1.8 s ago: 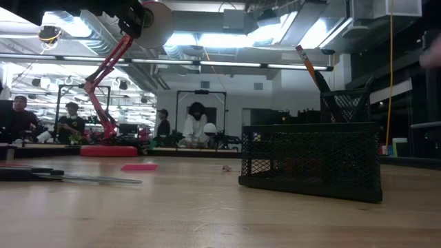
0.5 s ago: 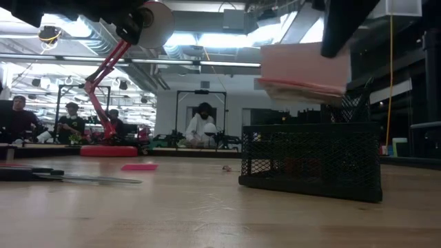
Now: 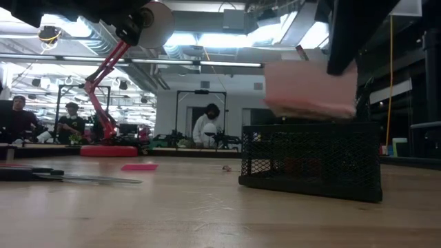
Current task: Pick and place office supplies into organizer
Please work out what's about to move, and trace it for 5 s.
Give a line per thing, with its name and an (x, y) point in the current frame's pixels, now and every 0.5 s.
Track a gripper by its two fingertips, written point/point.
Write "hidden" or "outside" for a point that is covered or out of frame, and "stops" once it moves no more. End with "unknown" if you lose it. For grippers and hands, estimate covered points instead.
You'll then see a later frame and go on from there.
light pink sticky note pad: (311, 90) (320, 135) (316, 145) (308, 145) (309, 146) (311, 151) (322, 173) (320, 165) (317, 173) (312, 177) (312, 177)
black mesh desk organizer: (315, 153) (315, 153) (315, 153) (315, 153) (315, 153) (315, 153) (318, 154) (327, 154) (326, 155) (323, 157) (323, 157)
robot's right gripper: (328, 80)/(328, 80) (339, 124)/(339, 124) (331, 130)/(331, 130) (327, 131)/(326, 131) (331, 131)/(329, 131) (332, 131)/(329, 131) (342, 176)/(335, 171) (327, 141)/(326, 140) (327, 134)/(324, 135) (324, 130)/(323, 130) (290, 31)/(290, 31)

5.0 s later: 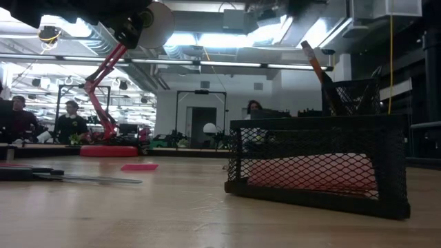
robot's right gripper: (290, 31)/(290, 31) outside outside outside outside (276, 11)/(275, 11) (281, 25)/(281, 25) (270, 26)/(270, 26) (275, 14)/(274, 14) (256, 18)/(256, 18) (235, 45)/(235, 46)

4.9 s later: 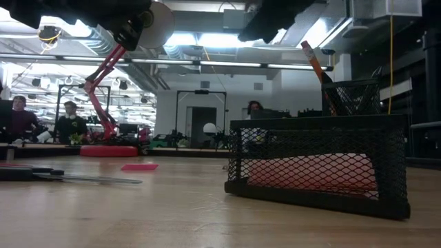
robot's right gripper: (238, 39)/(238, 40) (230, 63)/(230, 63) (226, 89)/(226, 89) (225, 93)/(225, 94) (228, 111)/(229, 114) (225, 130)/(228, 133) (226, 156)/(229, 156) (225, 171)/(229, 169) (225, 172)/(229, 170) (229, 172)/(230, 171) (234, 169)/(235, 168)

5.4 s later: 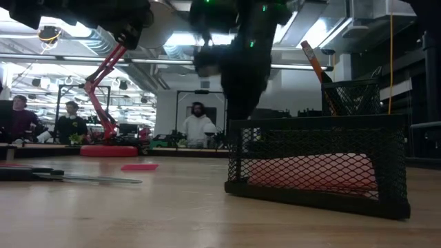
small binder clip: hidden hidden (285, 108) (292, 111) (296, 108) (299, 107) (303, 111) hidden hidden hidden hidden
yellow pencil: (331, 99) (331, 99) (331, 99) (337, 99) stops
robot's right gripper: (228, 138)/(229, 138) (246, 92)/(245, 94) (269, 101)/(268, 103) (286, 112)/(284, 114) (288, 107)/(286, 110) (292, 108)/(290, 110) (295, 113)/(293, 115) (306, 110)/(304, 114) (301, 112)/(299, 115) (308, 109)/(304, 114) (301, 101)/(295, 111)

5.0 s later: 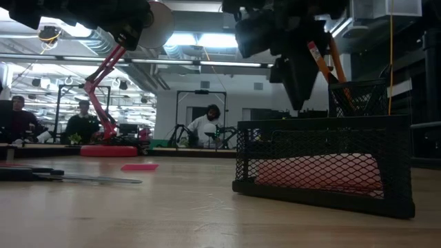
robot's left gripper: (148, 10)/(147, 9) (148, 10)/(147, 9) (148, 10)/(147, 9) (148, 10)/(147, 9) (148, 10)/(147, 9) (148, 10)/(147, 9) (148, 10)/(147, 9) (155, 7)/(155, 7) (155, 8)/(154, 7) (164, 15)/(164, 15) (181, 51)/(181, 51)
robot's right gripper: (301, 101)/(295, 111) (268, 61)/(264, 65) (273, 37)/(273, 37) (298, 48)/(298, 48) (308, 36)/(308, 37) (311, 32)/(309, 34) stops

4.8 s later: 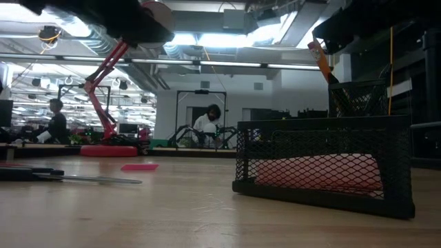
bright pink eraser: (139, 167) (139, 167) (139, 167) (139, 167) (139, 167) (139, 167) (141, 167) (182, 137) (223, 108) (263, 83) (279, 95)
robot's left gripper: (172, 38)/(172, 38) (170, 76)/(170, 76) (165, 84)/(165, 84) (154, 102)/(151, 102) (140, 152)/(138, 156) (136, 169)/(135, 172) (137, 170)/(136, 171) (148, 160)/(147, 160) (200, 137)/(200, 137) (256, 84)/(256, 82) (281, 98)/(281, 96)

